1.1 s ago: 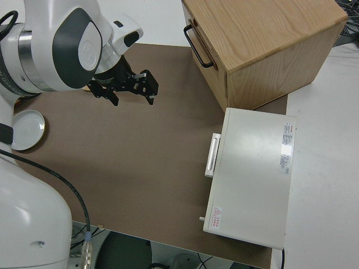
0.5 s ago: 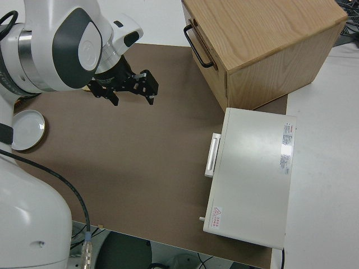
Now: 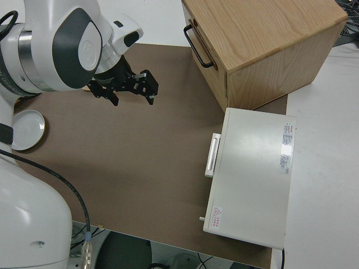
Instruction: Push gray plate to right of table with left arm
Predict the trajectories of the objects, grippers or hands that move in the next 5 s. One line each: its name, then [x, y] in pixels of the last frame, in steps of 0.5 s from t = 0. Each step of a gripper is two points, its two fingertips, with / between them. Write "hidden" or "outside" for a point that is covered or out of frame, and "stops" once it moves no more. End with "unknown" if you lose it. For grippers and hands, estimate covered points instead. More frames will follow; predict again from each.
gray plate: [26, 130] [26, 130] [26, 130] [26, 130] [26, 130] [38, 133] [52, 137] [69, 142] [98, 149] [113, 153] [118, 154]
left gripper: outside outside outside outside outside outside outside [53, 145]/[51, 147] [80, 154]/[79, 156] [84, 149]/[78, 152] [71, 136]/[58, 138]

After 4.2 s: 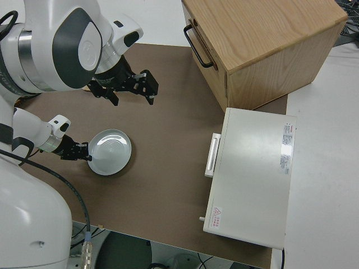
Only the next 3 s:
gray plate: [109, 152] [115, 153] [121, 154] [125, 155] stops
left gripper: [91, 157]/[90, 160] [79, 144]/[70, 146] [66, 130]/[50, 132] [57, 121]/[37, 123] outside outside outside

